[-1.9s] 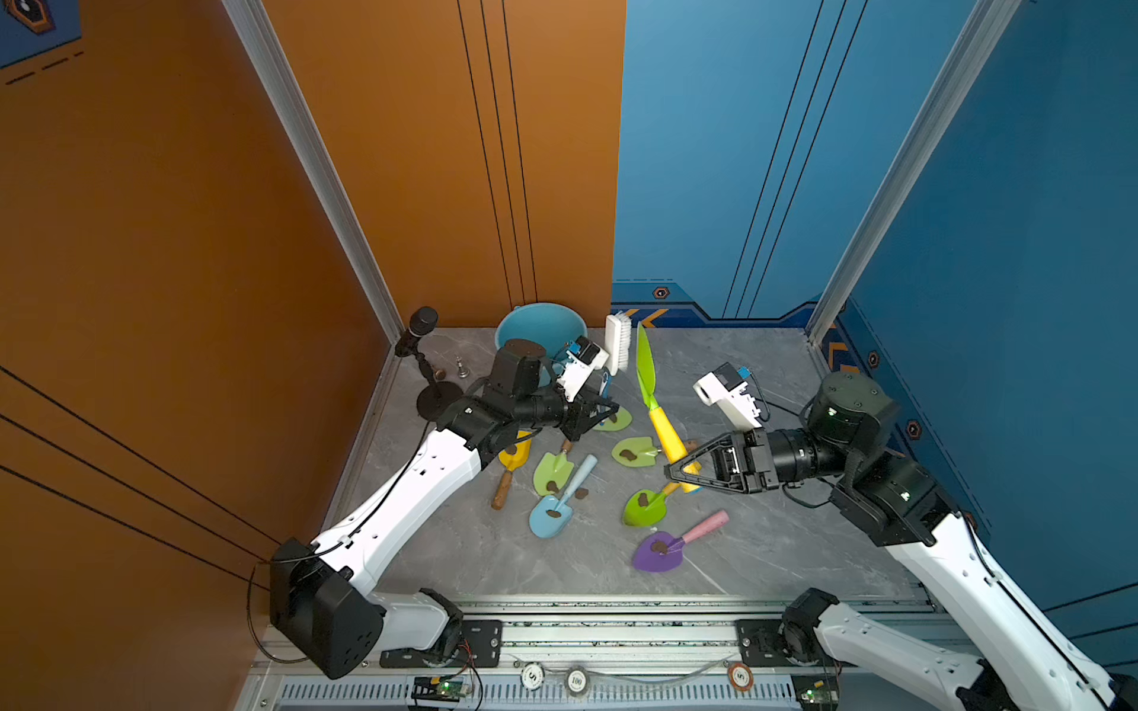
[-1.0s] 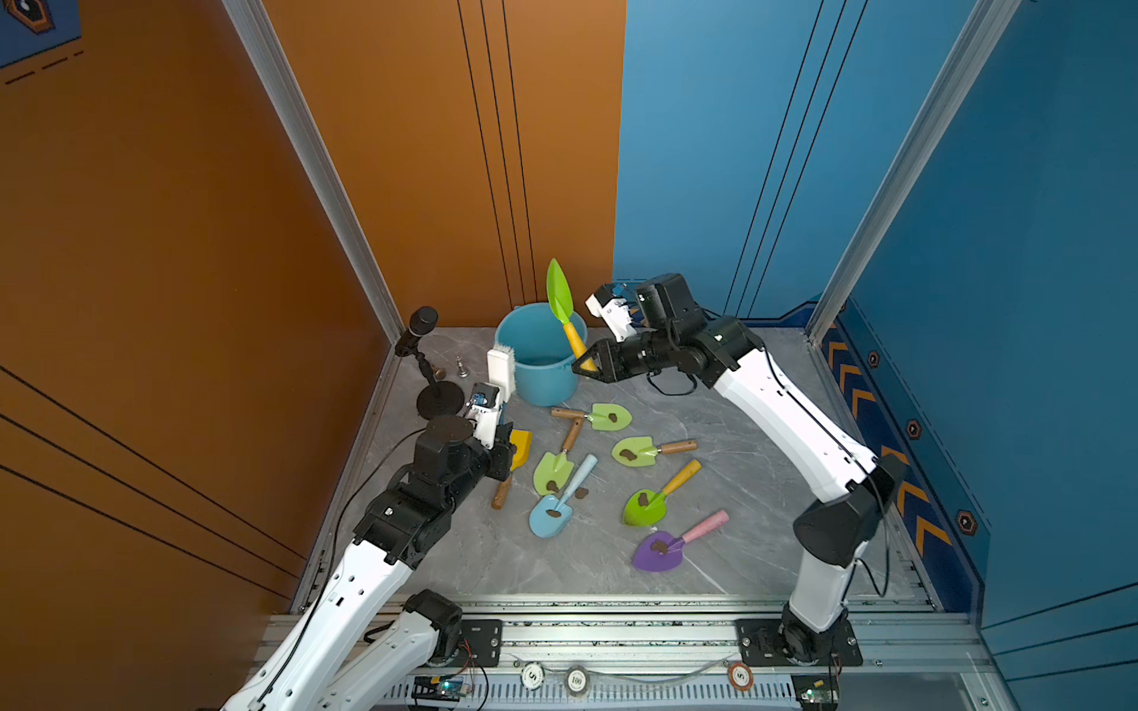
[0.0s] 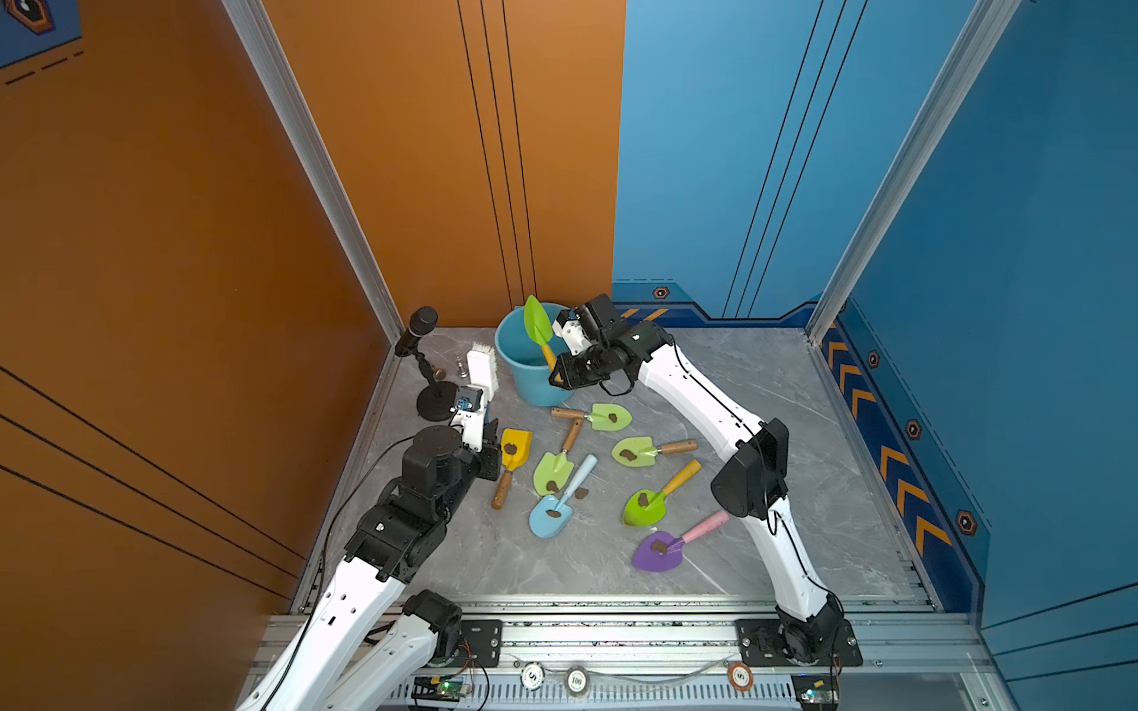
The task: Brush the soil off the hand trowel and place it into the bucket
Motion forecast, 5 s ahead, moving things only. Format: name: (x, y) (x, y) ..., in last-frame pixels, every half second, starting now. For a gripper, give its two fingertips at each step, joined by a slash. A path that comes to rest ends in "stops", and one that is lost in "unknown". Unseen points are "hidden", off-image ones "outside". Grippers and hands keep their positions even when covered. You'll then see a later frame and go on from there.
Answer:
narrow green trowel with yellow handle: (544, 338) (543, 351) (539, 372) stops
white brush with blue handle: (484, 391) (484, 391) (484, 391) (487, 392) (491, 395) (522, 409) (562, 428) (576, 437) (579, 437) (580, 438) (600, 451)
robot's left gripper: (485, 419)/(496, 422) (486, 419)/(497, 422) (486, 419)/(496, 422) (486, 420)/(496, 422) (488, 421)/(498, 424) (514, 429)/(523, 434) (558, 455)/(566, 462) (564, 459)/(572, 466) (564, 459)/(571, 466) (564, 459)/(571, 466) (569, 471)/(576, 478)
robot's right gripper: (552, 381)/(561, 379) (551, 379)/(561, 378) (551, 369)/(562, 369) (548, 366)/(562, 365) (564, 353)/(583, 351) (668, 417)/(694, 417) (696, 447)/(722, 457) (686, 460)/(704, 471) (685, 461)/(698, 470) (686, 462)/(694, 469) (679, 421)/(688, 425)

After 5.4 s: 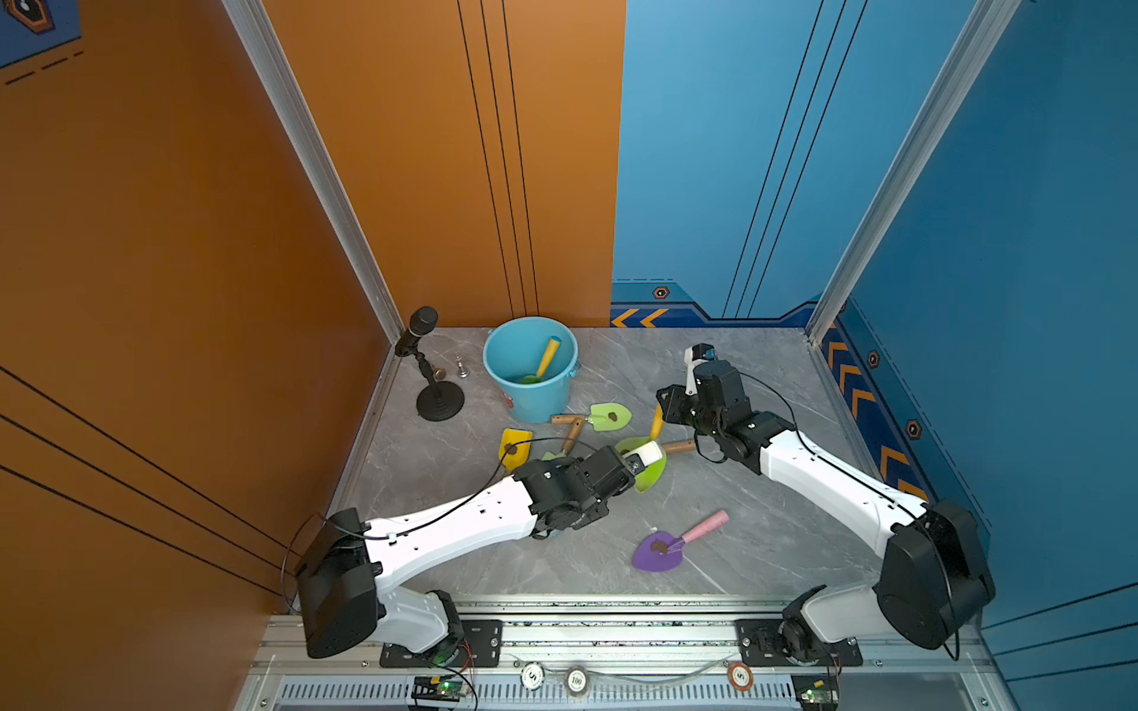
wide green trowel with yellow handle: (653, 448) (643, 443) (633, 439) (633, 439) (629, 423) (629, 416) (629, 407) (615, 411) (620, 419) (645, 422) (641, 405)
white brush with blue handle: (628, 467) (629, 479) (631, 491) (629, 451) (633, 485) (629, 453) (619, 467) (561, 440) (585, 454) (610, 465) (609, 439)
robot's left gripper: (583, 479)/(588, 488) (578, 473)/(581, 482) (574, 497)/(577, 506) (569, 469)/(573, 478) (580, 496)/(582, 505) (576, 475)/(580, 483) (584, 488)/(591, 496) (558, 488)/(565, 488) (586, 505)/(591, 505) (602, 510)/(605, 512) (610, 487)/(611, 488)
robot's right gripper: (659, 394)/(669, 396) (637, 405)/(646, 405) (638, 394)/(647, 393) (636, 392)/(645, 392) (636, 378)/(646, 377) (638, 376)/(648, 374) (645, 364)/(655, 362) (622, 375)/(629, 368) (627, 383)/(630, 373) (647, 388)/(647, 376) (640, 372)/(640, 359)

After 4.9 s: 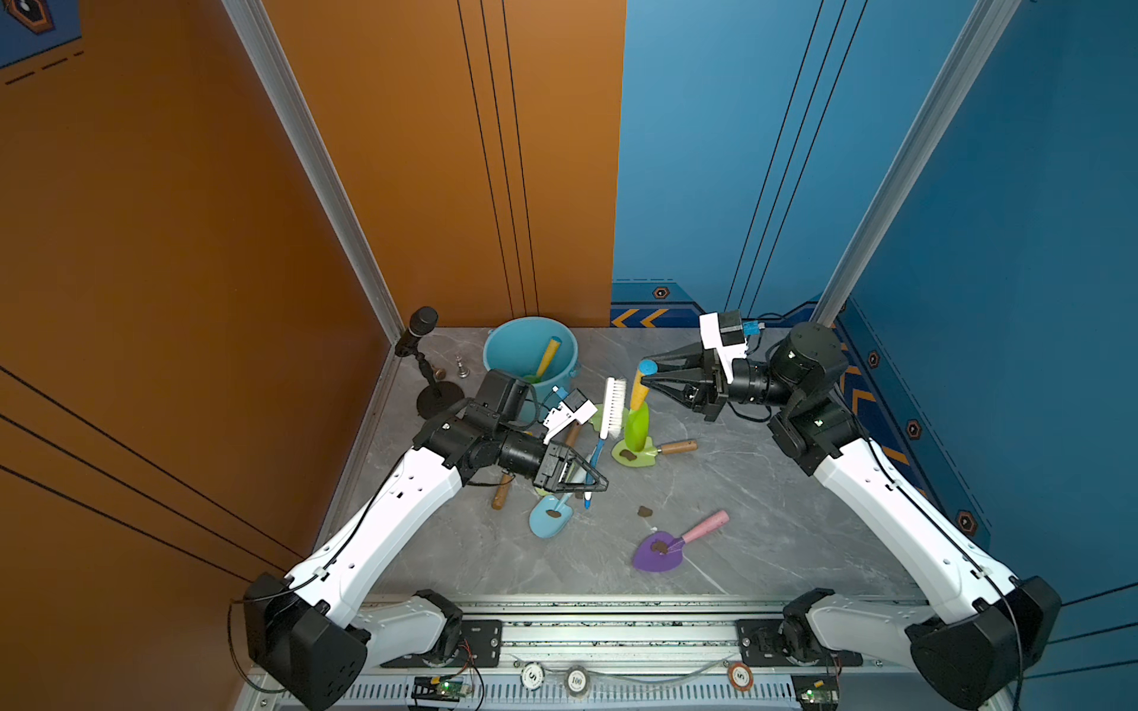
wide green trowel with yellow handle: (638, 409) (653, 393) (654, 393) (647, 382) (621, 360) (569, 353) (528, 350) (525, 359) stops
white brush with blue handle: (605, 435) (626, 449) (626, 441) (625, 448) (611, 471) (547, 464) (496, 458) (498, 453) (498, 446) (492, 427) (496, 420)
robot's left gripper: (604, 486)/(606, 487) (628, 504)/(629, 504) (614, 480)/(614, 482) (632, 497)/(633, 498) (595, 512)/(600, 513) (515, 490)/(523, 489) (507, 501)/(516, 500) (511, 493)/(519, 492) (512, 484)/(520, 484) (505, 465)/(514, 464) (507, 459)/(516, 458)
robot's right gripper: (642, 376)/(643, 363) (643, 361)/(642, 346) (648, 362)/(646, 347) (636, 363)/(634, 347) (607, 311)/(610, 298) (547, 268)/(556, 263) (522, 316)/(531, 313) (512, 328)/(523, 325) (509, 335)/(536, 325) (569, 381)/(607, 370) (591, 477)/(626, 476)

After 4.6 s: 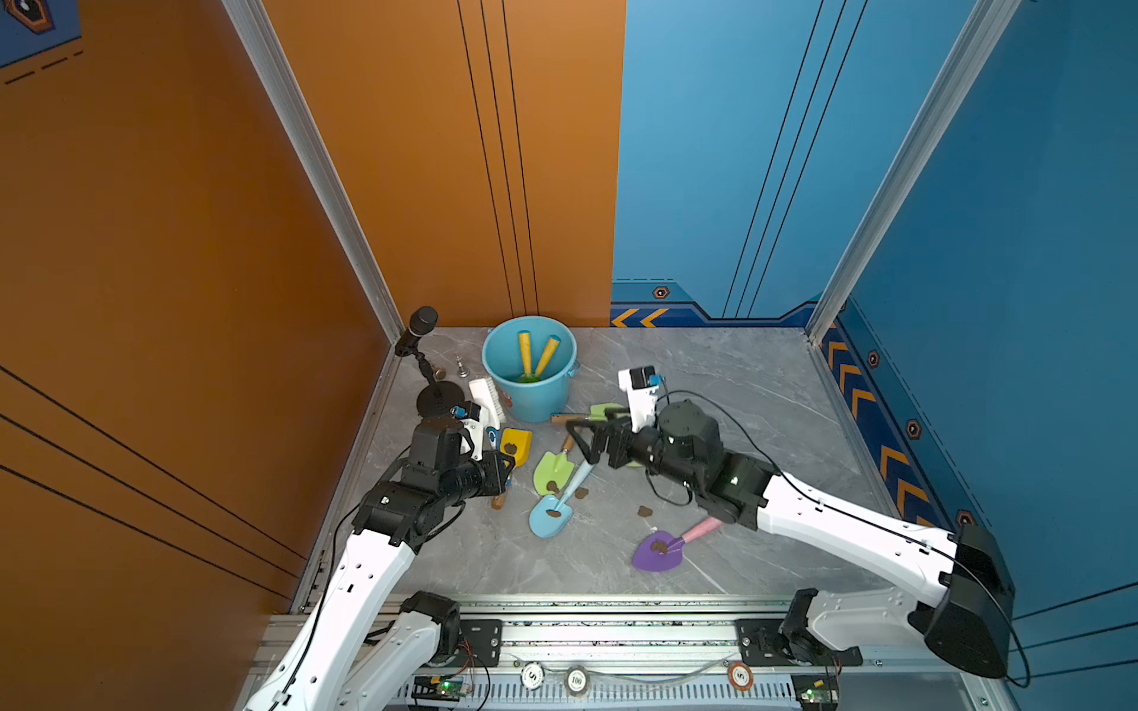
purple trowel with pink handle: (676, 542) (676, 542) (676, 542) (676, 542) (676, 542) (681, 557) (678, 490) (653, 441) (645, 434) (639, 425) (634, 420)
white brush with blue handle: (491, 423) (498, 419) (599, 437) (626, 454) (631, 460) (635, 465) (623, 461) (633, 476) (639, 480) (641, 500) (634, 486)
robot's left gripper: (504, 462)/(513, 462) (510, 458)/(519, 457) (596, 481)/(603, 486) (606, 499)/(612, 505) (608, 501)/(614, 508) (609, 504)/(615, 512) (592, 497)/(598, 505) (592, 502)/(598, 510) (586, 495)/(591, 503) (584, 498)/(588, 507) (572, 476)/(575, 485)
robot's right gripper: (568, 425)/(604, 414) (606, 465)/(642, 472) (707, 492)/(739, 516) (714, 504)/(739, 525) (710, 511)/(725, 527) (713, 515)/(721, 524) (711, 446)/(720, 453) (658, 386)/(668, 389) (649, 381)/(660, 382) (643, 377)/(654, 376) (635, 372)/(646, 370)

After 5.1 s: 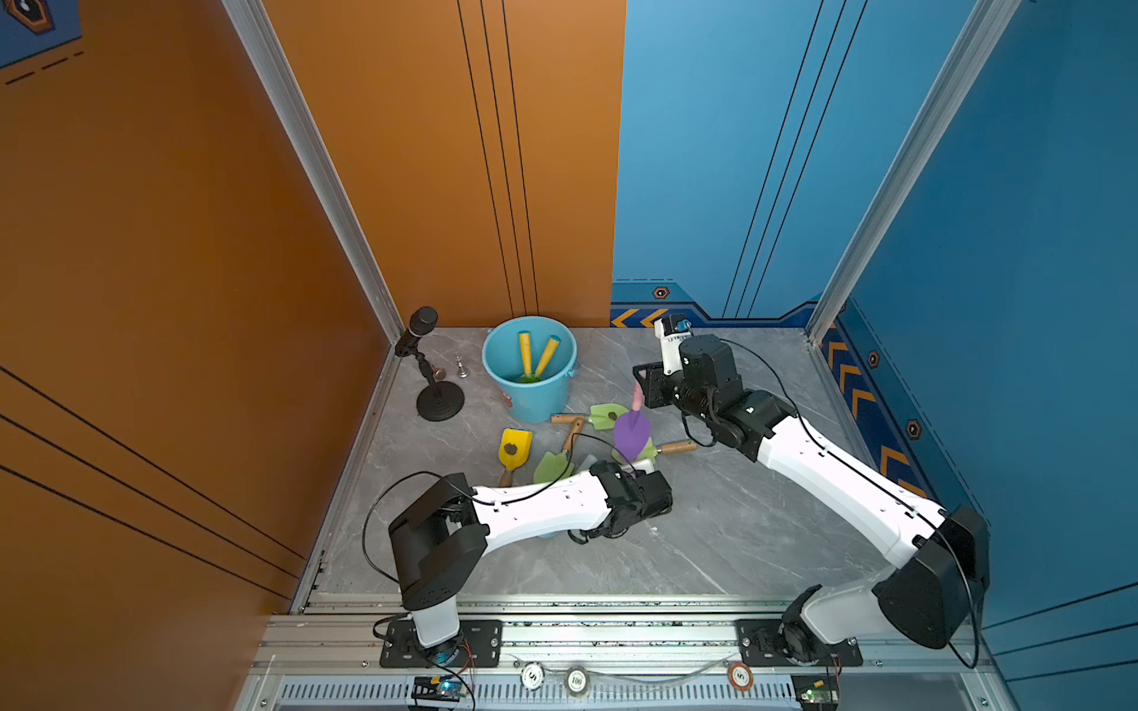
purple trowel with pink handle: (633, 419) (635, 416) (636, 409) (632, 402) (624, 396) (626, 402) (624, 395) (612, 371) (597, 349) (534, 351) (542, 367)
white brush with blue handle: (633, 483) (622, 467) (615, 462) (604, 462) (580, 446) (597, 469) (565, 425) (580, 459) (586, 488) (473, 449) (477, 459)
robot's left gripper: (574, 486)/(577, 495) (568, 458)/(573, 466) (571, 489)/(576, 497) (556, 467)/(564, 472) (579, 492)/(584, 492) (596, 520)/(599, 521) (574, 478)/(577, 479) (607, 529)/(610, 531) (584, 532)/(591, 532) (488, 490)/(498, 490) (488, 499)/(498, 498)
robot's right gripper: (636, 370)/(647, 368) (634, 368)/(645, 366) (633, 363)/(643, 360) (629, 375)/(637, 369) (632, 360)/(632, 348) (622, 369)/(621, 355) (623, 363)/(621, 349) (604, 357)/(602, 343) (574, 303)/(577, 291) (512, 309)/(520, 303) (516, 317)/(525, 313)

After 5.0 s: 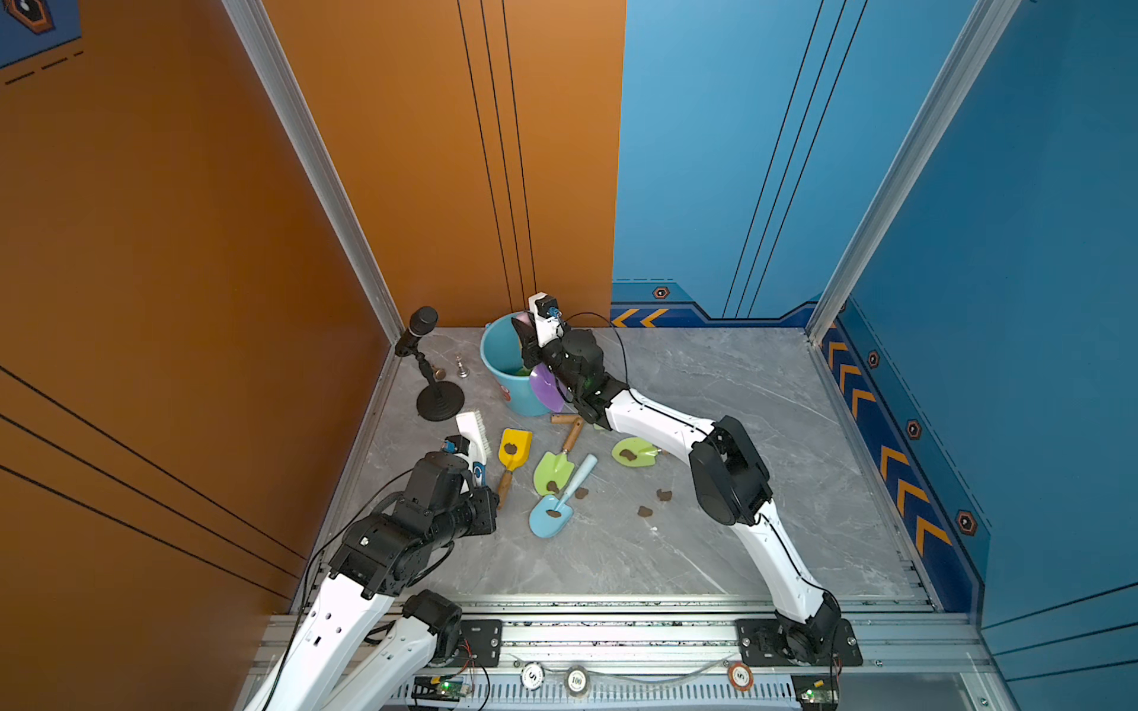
white brush with blue handle: (477, 459) (489, 462) (496, 464) (497, 460) (499, 454) (505, 439) (534, 437) (599, 450) (625, 459) stops
robot's left gripper: (488, 500)/(498, 499) (500, 499)/(509, 498) (508, 505)/(517, 503) (509, 500)/(517, 499) (509, 500)/(518, 499) (515, 475)/(524, 475) (530, 474)/(538, 474) (599, 492)/(606, 498) (608, 504)/(615, 510) (609, 502)/(616, 508) (586, 493)/(593, 500)
robot's right gripper: (515, 318)/(524, 313) (537, 250)/(548, 247) (526, 317)/(535, 314) (531, 340)/(543, 336) (520, 342)/(560, 328) (559, 466)/(596, 458) (614, 448)/(654, 460) (668, 433)/(698, 455) (671, 435)/(690, 455) (675, 437)/(684, 450) (674, 420)/(681, 425)

